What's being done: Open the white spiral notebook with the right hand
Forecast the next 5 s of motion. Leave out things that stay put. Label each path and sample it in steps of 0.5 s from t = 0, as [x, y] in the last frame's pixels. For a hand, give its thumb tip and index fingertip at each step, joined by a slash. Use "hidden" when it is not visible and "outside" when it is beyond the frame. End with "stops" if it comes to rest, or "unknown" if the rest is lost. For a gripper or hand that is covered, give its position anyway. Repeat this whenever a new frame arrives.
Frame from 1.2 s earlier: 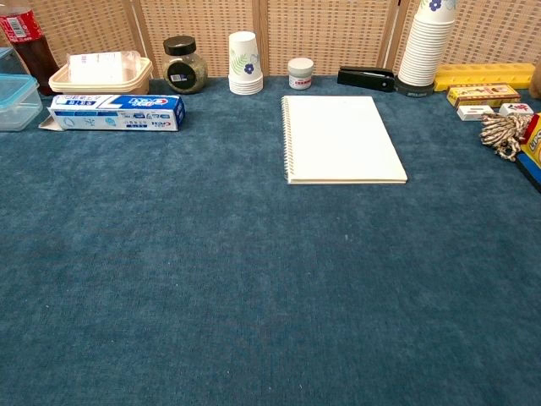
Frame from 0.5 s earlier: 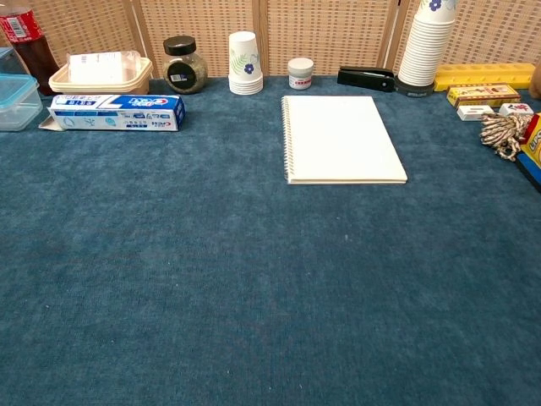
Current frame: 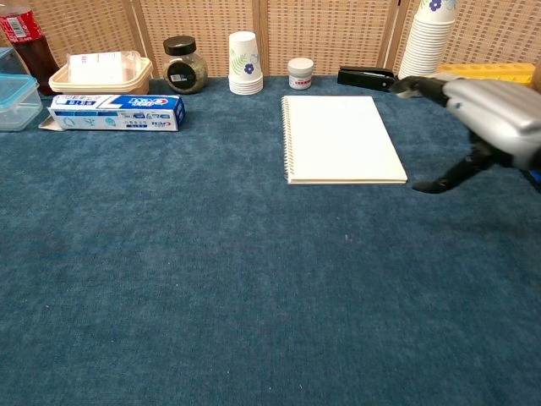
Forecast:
white spiral notebook: [338, 140] [338, 140] [338, 140] [338, 140] [338, 137] [331, 122] [325, 115] [313, 113] [285, 123] [277, 128] [277, 128]
silver five-fingered robot hand: [414, 187]/[391, 89] [379, 182]/[358, 98] [372, 183]/[348, 108] [377, 178]/[351, 103] [380, 167]/[354, 90] [361, 140]/[347, 52] [326, 115]/[316, 19] [280, 105]/[267, 4] [248, 120]/[232, 17] [290, 130]/[274, 29] [378, 155]/[355, 53]

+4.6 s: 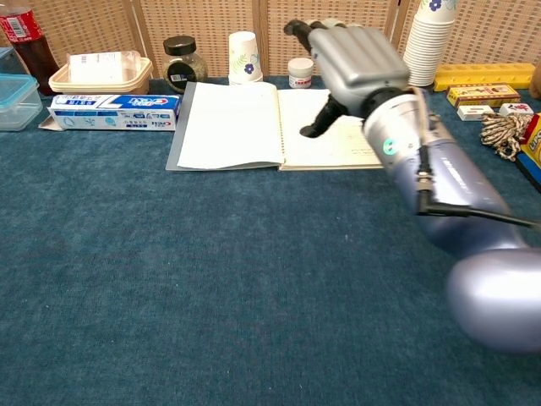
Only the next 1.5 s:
silver five-fingered robot hand: [301, 132]/[285, 30] [397, 161]/[372, 58] outside outside

